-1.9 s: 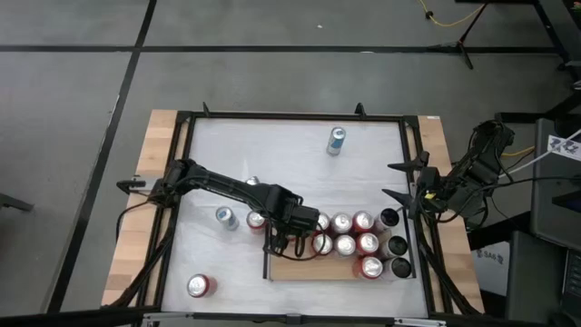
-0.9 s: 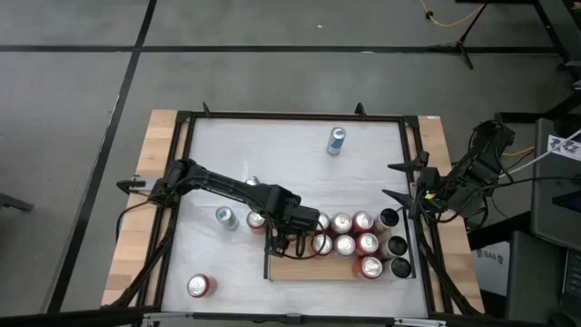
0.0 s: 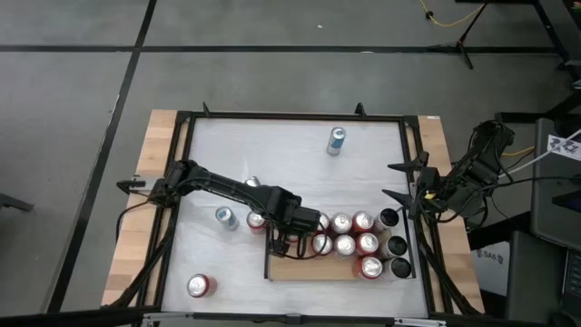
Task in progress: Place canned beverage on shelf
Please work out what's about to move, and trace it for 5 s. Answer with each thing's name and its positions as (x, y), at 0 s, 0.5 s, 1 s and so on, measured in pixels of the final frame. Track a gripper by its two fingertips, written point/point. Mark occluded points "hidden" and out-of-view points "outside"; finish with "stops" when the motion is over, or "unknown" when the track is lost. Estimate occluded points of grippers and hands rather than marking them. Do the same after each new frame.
robot's left gripper: (292, 222)/(284, 246) (288, 222)/(281, 247) (292, 221)/(290, 247) (312, 225)/(311, 253) (302, 218)/(310, 244) (293, 221)/(302, 244) (292, 228)/(298, 245) (287, 243)/(291, 261) (285, 254)/(287, 273) (283, 259)/(284, 279) (282, 257)/(283, 276)

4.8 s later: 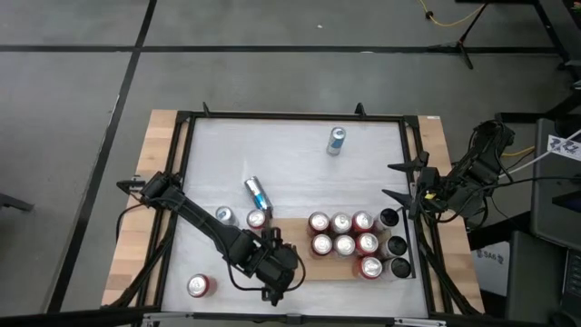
robot's left gripper: (283, 257)/(284, 277) (284, 257)/(285, 279) (285, 257)/(287, 280) (285, 255)/(287, 281) (287, 251)/(289, 278) (270, 254)/(274, 280) (223, 278)/(226, 307) (198, 283)/(196, 313) (194, 269)/(193, 296) (194, 273)/(192, 300) (197, 274)/(196, 301)

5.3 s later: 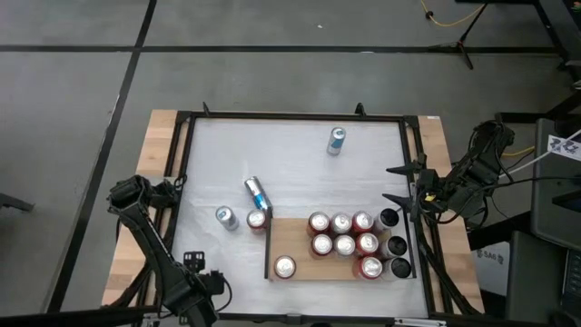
red soda can: hidden hidden hidden hidden hidden hidden (241, 274) (258, 274) (275, 273) (300, 223) (293, 218)
robot's left gripper: (197, 274)/(196, 301) (199, 275)/(198, 302) (200, 275)/(199, 301) (201, 277)/(204, 297) (216, 272)/(222, 290) (227, 257)/(236, 275) (231, 259)/(241, 274) (228, 262)/(239, 277) (263, 256)/(272, 268) (285, 212)/(292, 227) (281, 205)/(285, 221)

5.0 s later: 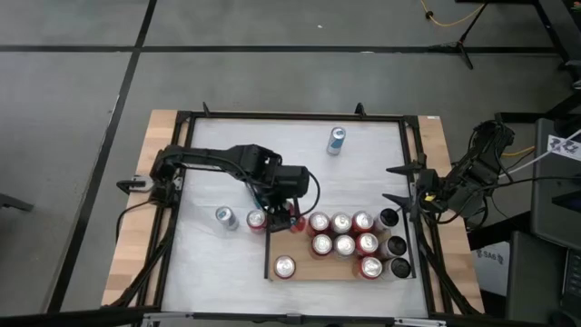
red soda can: (293, 218) (290, 224) (287, 233) (286, 238) (284, 239) (282, 238) (282, 238) (282, 239) (283, 243) stops
robot's left gripper: (281, 205)/(285, 221) (282, 211)/(284, 228) (281, 223)/(282, 241) (281, 226)/(281, 244) (284, 225)/(285, 246) (286, 224)/(288, 245) (291, 196)/(295, 218) (279, 201)/(281, 219) (282, 213)/(283, 231) (284, 215)/(286, 233) (278, 190)/(282, 208)

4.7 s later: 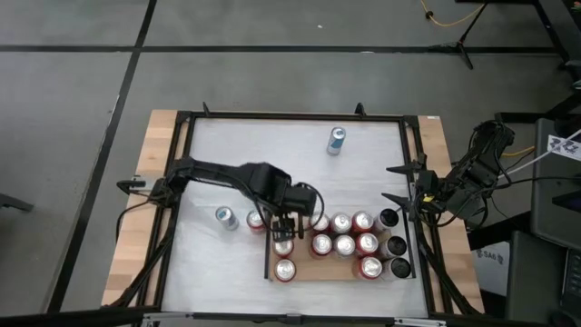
robot's left gripper: (286, 205)/(288, 224) (272, 175)/(278, 193) (228, 174)/(239, 188) (240, 191)/(251, 202) (245, 189)/(258, 201) (248, 200)/(261, 216) (246, 206)/(260, 221) (249, 209)/(262, 225) (251, 207)/(264, 224) (250, 209)/(260, 225) (249, 206)/(257, 220)

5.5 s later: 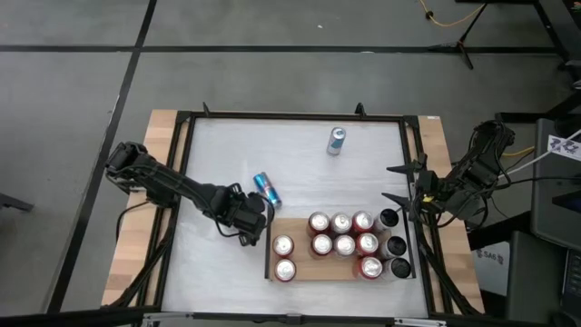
red soda can: hidden (247, 251) (242, 259) (239, 265) (238, 265) (239, 265) (240, 264) (240, 264) (240, 264) (239, 261) (239, 254)
slim blue and silver can: (268, 190) (266, 191) (264, 192) (259, 195) (251, 199) (243, 203) stops
robot's left gripper: (249, 209)/(254, 224) (250, 231)/(253, 247) (245, 248)/(244, 267) (240, 254)/(238, 273) (240, 253)/(239, 273) (241, 253)/(242, 277) (240, 253)/(244, 276) (239, 252)/(242, 275) (240, 251)/(244, 274) (240, 253)/(242, 274) (241, 249)/(244, 268)

